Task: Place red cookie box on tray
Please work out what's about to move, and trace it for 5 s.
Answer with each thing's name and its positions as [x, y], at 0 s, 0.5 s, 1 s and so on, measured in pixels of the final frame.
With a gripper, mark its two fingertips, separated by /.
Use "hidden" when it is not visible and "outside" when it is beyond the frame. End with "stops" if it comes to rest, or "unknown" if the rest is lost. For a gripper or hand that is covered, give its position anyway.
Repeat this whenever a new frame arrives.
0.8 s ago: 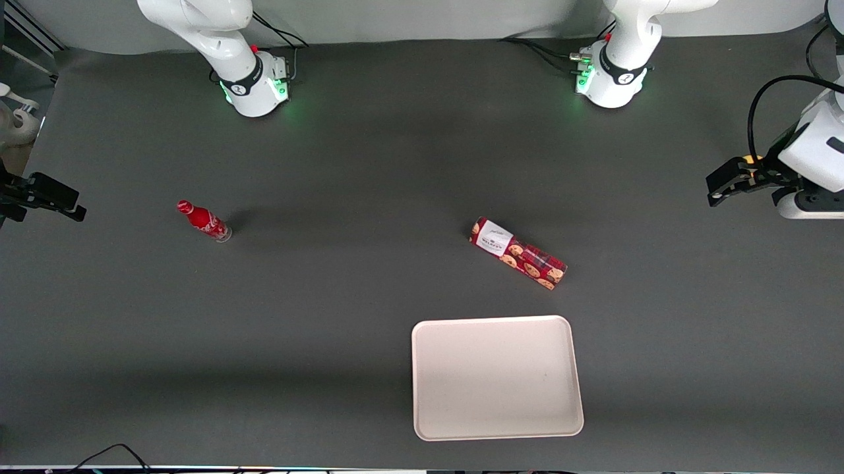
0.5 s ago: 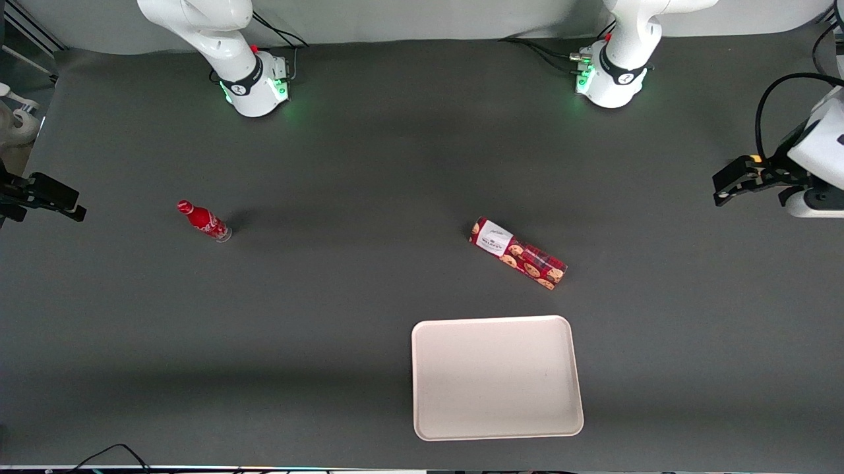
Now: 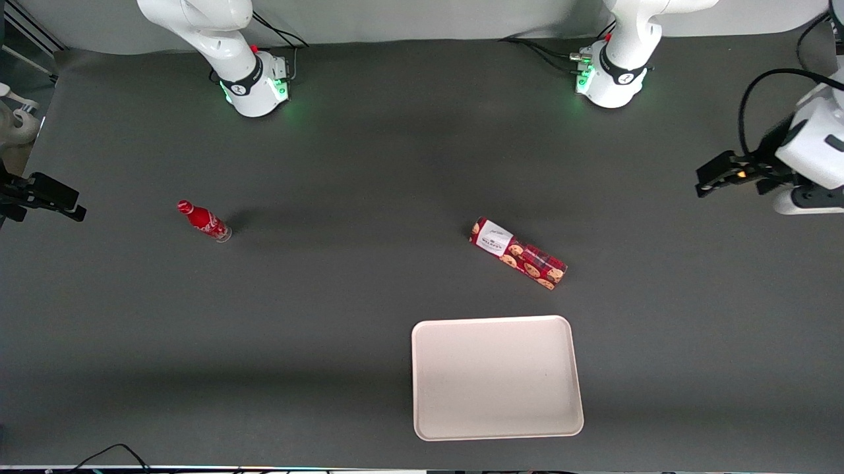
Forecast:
gripper: [700, 193]/[756, 190] [597, 183]/[644, 164] [549, 217]/[584, 193] [517, 238]/[546, 214] [512, 254]/[539, 230] [507, 256]/[534, 233] [507, 261]/[533, 239] [506, 260]/[521, 247] [509, 256]/[512, 253] [504, 245]/[507, 243] [515, 232]/[519, 230]

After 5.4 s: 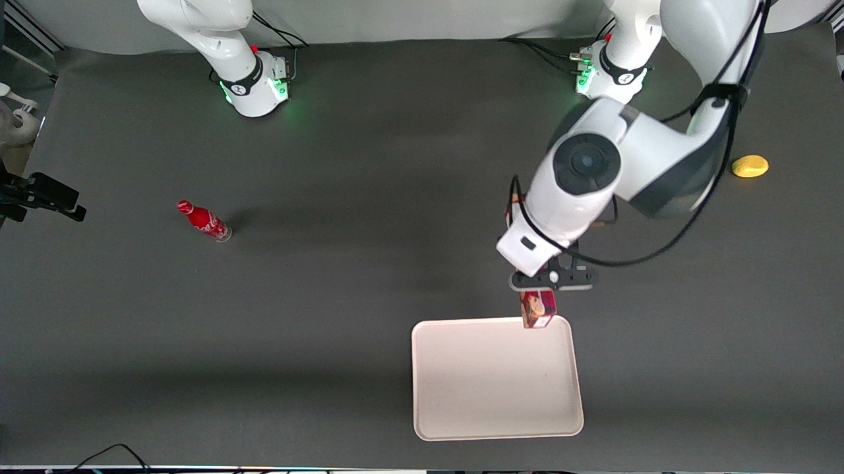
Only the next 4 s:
red cookie box: [531, 261] [543, 310] [555, 345] [559, 365] [558, 372] stops
gripper: [527, 260]/[531, 260] [537, 311]/[541, 311] [552, 341]/[556, 341] [557, 366]/[561, 366] [554, 370]/[558, 370] [546, 368]/[564, 368] [545, 372]/[585, 373] [587, 316]/[638, 324] [659, 219]/[717, 221]

